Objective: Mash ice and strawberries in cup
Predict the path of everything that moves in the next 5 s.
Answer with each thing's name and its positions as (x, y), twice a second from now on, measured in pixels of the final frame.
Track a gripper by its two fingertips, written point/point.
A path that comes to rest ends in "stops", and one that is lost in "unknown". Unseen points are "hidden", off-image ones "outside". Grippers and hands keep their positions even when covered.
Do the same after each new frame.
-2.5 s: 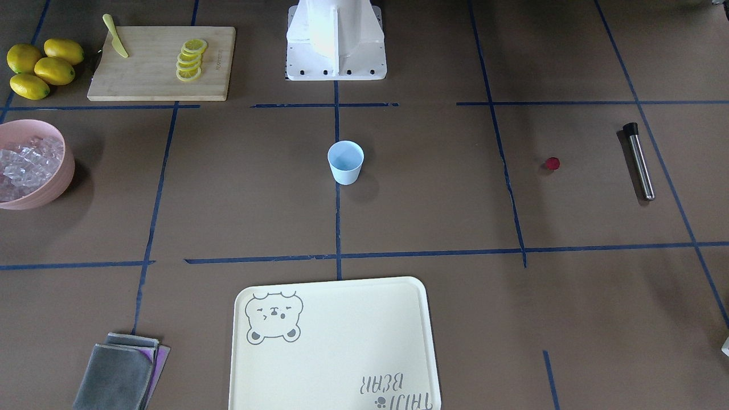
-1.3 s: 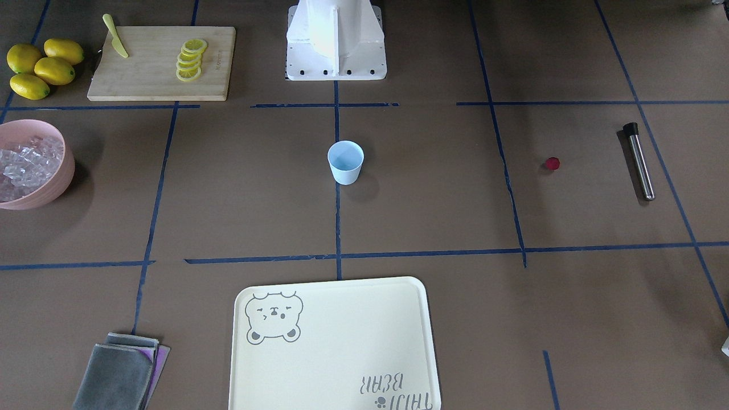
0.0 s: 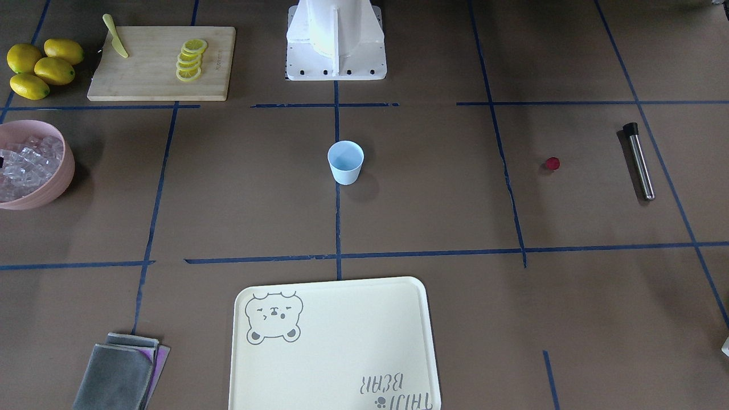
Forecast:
clear ice cube: (15, 172) (15, 172) (15, 172) (15, 172) (15, 172) (49, 168) (176, 160) (250, 156) (315, 153) hidden hidden
robot's right gripper: (1, 164)/outside (26, 167)/outside (33, 167)/outside (32, 169)/(3, 174) (26, 172)/(13, 174) (38, 168)/(24, 171) (181, 163)/(170, 163) (305, 144)/(295, 144) (341, 152)/(331, 152) (347, 153)/(336, 153) (355, 153)/(320, 151)

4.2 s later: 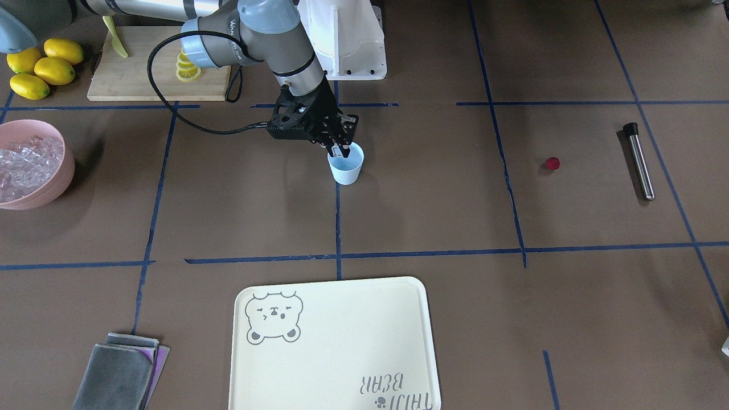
robot's right gripper: (345, 153)/(334, 152) (350, 154)/(331, 153) (337, 156)/(300, 154) (207, 164)/(168, 162) (97, 148)/(58, 143) (53, 133)/(15, 122) (44, 143)/(8, 130) (41, 147)/(4, 133) (40, 150)/(8, 137) (41, 158)/(15, 146) (40, 160)/(21, 149)

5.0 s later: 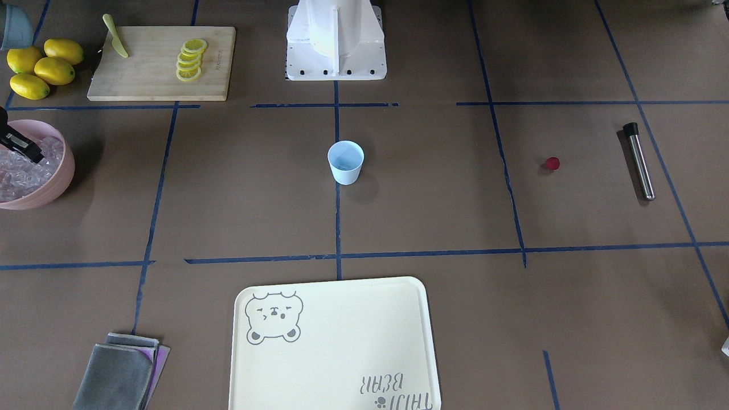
clear ice cube: (36, 161) (85, 148) (134, 136) (195, 137) (260, 142) (325, 148) hidden hidden hidden hidden hidden
robot's right gripper: (40, 159)/(21, 149) (49, 149)/(41, 145) (115, 138)/(107, 136) (263, 107)/(255, 107) (331, 130)/(323, 130) (347, 150)/(339, 149) (355, 149)/(331, 146) (281, 148)/(245, 143) (165, 153)/(126, 150) (78, 156)/(33, 156) (20, 161)/outside

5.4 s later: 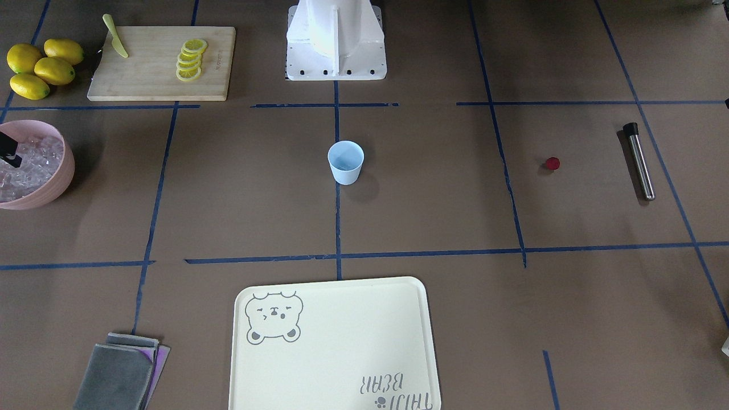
clear ice cube: (11, 159) (11, 159) (11, 159) (11, 159) (11, 159) (25, 155) (50, 146) (123, 137) (272, 131) (305, 138) (337, 145)
robot's right gripper: (17, 163)/outside (28, 158)/outside (23, 155)/outside (23, 157)/outside (20, 157)/outside (16, 158)/(4, 157) (16, 145)/(4, 146) (123, 137)/(113, 137) (298, 127)/(289, 126) (356, 137)/(347, 136) (357, 146)/(348, 144)

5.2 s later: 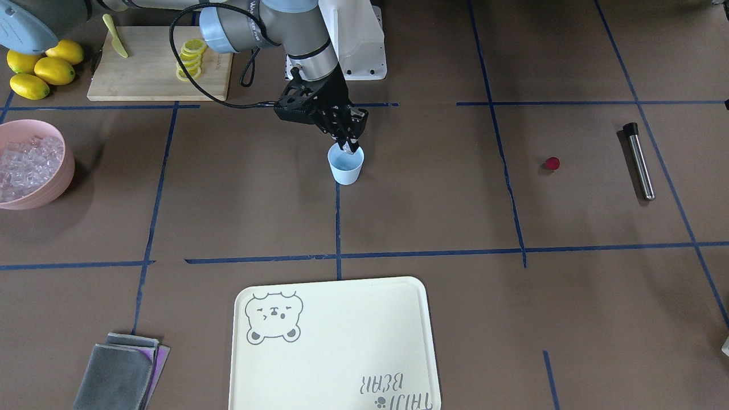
red strawberry: (551, 164) (551, 164) (551, 164) (551, 164) (551, 164) (551, 164) (551, 164) (553, 164) (557, 165) (540, 162) (485, 155)
robot's left gripper: outside/(728, 108) outside/(727, 108) (725, 132)/(687, 118) (632, 149)/(596, 142) (594, 161)/(557, 158) (572, 162)/(536, 160) (571, 163)/(538, 162) (569, 164)/(538, 164) (572, 169)/(543, 168) (562, 170)/(550, 170) (538, 167)/(526, 166)
robot's right gripper: (353, 148)/(344, 146) (351, 153)/(333, 149) (315, 139)/(279, 131) (218, 149)/(176, 144) (191, 156)/(147, 151) stops

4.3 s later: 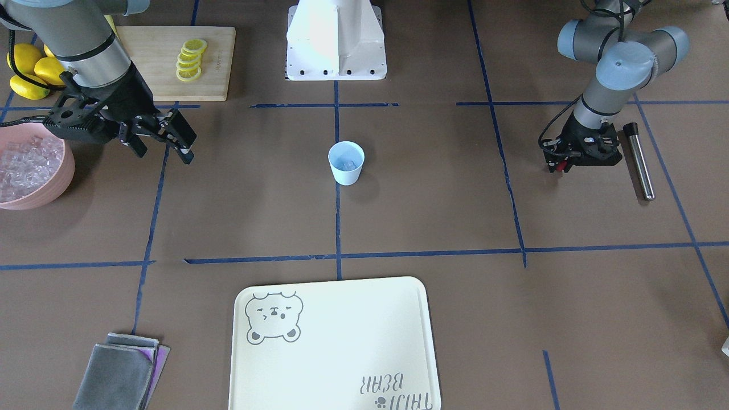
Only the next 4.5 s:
red strawberry: (560, 165) (505, 158) (449, 150) (399, 145) (371, 148) (355, 154) (351, 163) (347, 169) stops
robot's left gripper: (565, 170)/(548, 170) (553, 169)/(541, 168) (488, 165)/(476, 165) (390, 150)/(377, 150) (363, 154)/(350, 154) (358, 161)/(344, 161) (383, 159)/(350, 160) (475, 151)/(441, 148) (585, 172)/(549, 166) (649, 200)/(618, 194)
robot's right gripper: (189, 160)/(146, 154) (190, 159)/(147, 153) (188, 157)/(144, 152) (178, 150)/(135, 144) (172, 148)/(128, 143) (170, 149)/(127, 143) (161, 151)/(117, 146) (115, 158)/(69, 154) (72, 168)/(24, 165) (50, 166)/(1, 164)

